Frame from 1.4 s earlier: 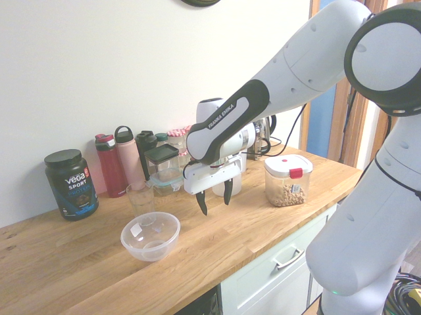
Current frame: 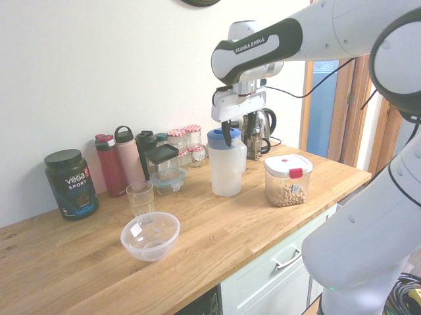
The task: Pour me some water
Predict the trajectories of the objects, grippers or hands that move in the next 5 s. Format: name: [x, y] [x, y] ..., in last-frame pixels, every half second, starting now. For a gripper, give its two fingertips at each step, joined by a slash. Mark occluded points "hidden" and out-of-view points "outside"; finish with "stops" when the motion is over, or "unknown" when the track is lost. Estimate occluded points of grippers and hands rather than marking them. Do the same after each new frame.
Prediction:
translucent pitcher with blue lid: [226, 162] [226, 162] [225, 162] [224, 160] [223, 154] [221, 146] [210, 135] [193, 152] [191, 163] [189, 163] [184, 162]
robot gripper: [230, 146]/[248, 138] [230, 150]/[247, 141] [230, 153]/[245, 144] [231, 153]/[243, 145] [233, 147]/[240, 142] [234, 138]/[237, 135] [227, 124]/[230, 121] [209, 135]/[212, 131] [201, 142]/[203, 139] [194, 143]/[197, 140] [186, 142]/[188, 139]

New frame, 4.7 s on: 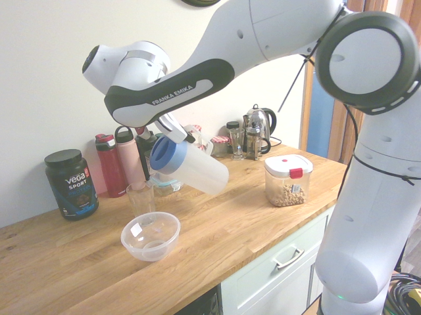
translucent pitcher with blue lid: [188, 163] [182, 163] [181, 165] [179, 159] [175, 148] [180, 143] [192, 144] [204, 144] [214, 151] [224, 160] [219, 163]
robot gripper: [192, 143]/[195, 140] [183, 144]/[185, 141] [180, 147]/[182, 144] [179, 140]/[181, 137] [178, 127]/[180, 124] [187, 125]/[190, 121] [203, 130]/[207, 127] [219, 135]/[223, 132] [230, 144]/[233, 141] [238, 151]/[241, 148] [233, 156]/[236, 153]

